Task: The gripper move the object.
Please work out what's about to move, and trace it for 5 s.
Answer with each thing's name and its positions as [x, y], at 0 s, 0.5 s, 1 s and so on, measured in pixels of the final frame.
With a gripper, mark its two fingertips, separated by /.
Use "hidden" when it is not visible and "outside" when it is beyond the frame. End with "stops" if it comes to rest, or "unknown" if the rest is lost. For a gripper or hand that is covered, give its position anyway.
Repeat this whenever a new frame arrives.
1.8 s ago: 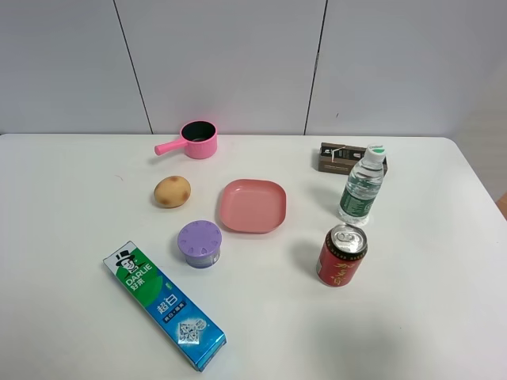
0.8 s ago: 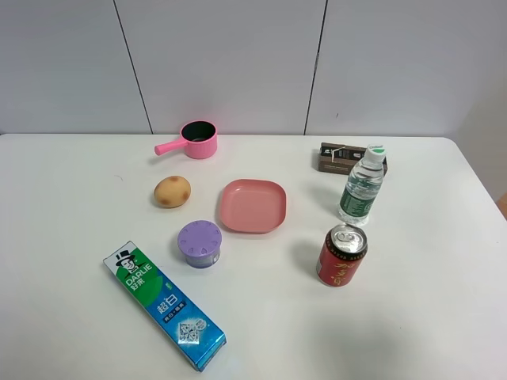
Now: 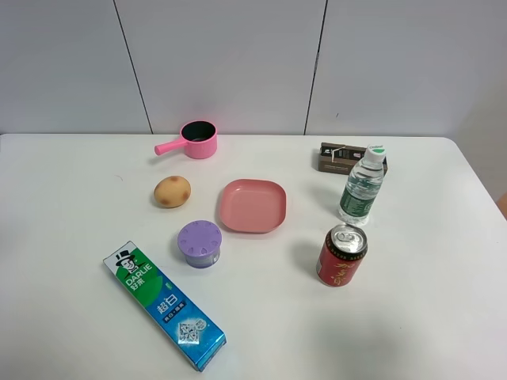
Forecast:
yellow-brown potato: [172, 192] [172, 192] [172, 192] [172, 192] [172, 192] [172, 192] [172, 192] [171, 191] [168, 187] [165, 184] [222, 175]
black robot gripper: outside [102, 152]/[103, 145] [145, 179]/[148, 174] [163, 165]/[164, 160] [171, 150]/[170, 145] [169, 165]/[167, 159] [179, 184]/[172, 173] [186, 190]/[170, 176] [181, 189]/[166, 175] [176, 187]/[162, 174] [231, 186]/[219, 171]

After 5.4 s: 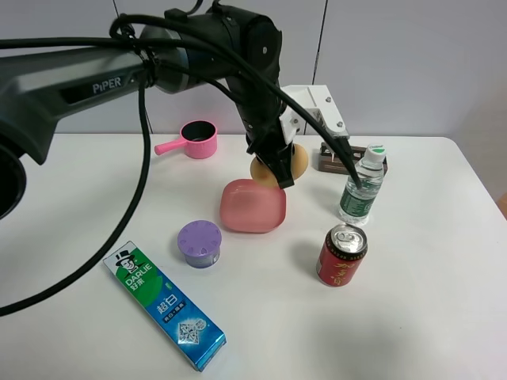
yellow-brown potato: [279, 165] [259, 171] [252, 190] [251, 202] [254, 204] stops
black robot gripper: [287, 186]/[276, 167] [267, 189]/[256, 171] [262, 203]/[249, 186] [261, 214]/[248, 195] [257, 207]/[251, 194] [198, 102]/[201, 92] outside outside outside outside outside

